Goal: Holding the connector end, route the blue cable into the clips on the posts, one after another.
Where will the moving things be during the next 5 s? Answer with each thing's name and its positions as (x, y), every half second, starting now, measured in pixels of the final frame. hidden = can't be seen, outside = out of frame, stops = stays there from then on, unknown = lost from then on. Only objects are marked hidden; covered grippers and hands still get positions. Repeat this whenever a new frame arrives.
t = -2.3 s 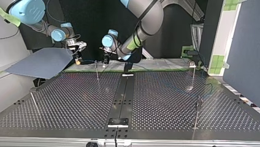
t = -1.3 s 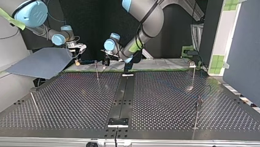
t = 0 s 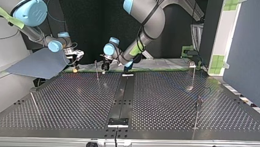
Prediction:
robot's left gripper: (103, 72) (104, 70) (102, 69) (105, 60) (104, 58) (98, 58) (97, 57) (98, 58) (99, 57) (97, 55) (96, 58)

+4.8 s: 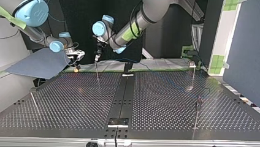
blue cable: (151, 71) (151, 71) (151, 71) (151, 71) (151, 71) (150, 71) (149, 73) (147, 76) (146, 78) (147, 76) (147, 76)
robot's left gripper: (97, 57) (98, 59) (103, 59) (106, 56) (113, 54) (120, 53) (125, 44) (133, 33) (140, 25) (142, 28) (141, 30)
robot's right gripper: (78, 69) (78, 68) (78, 68) (78, 68) (78, 67) (77, 67) (74, 68) (67, 71) (63, 77) (65, 77) (67, 77)

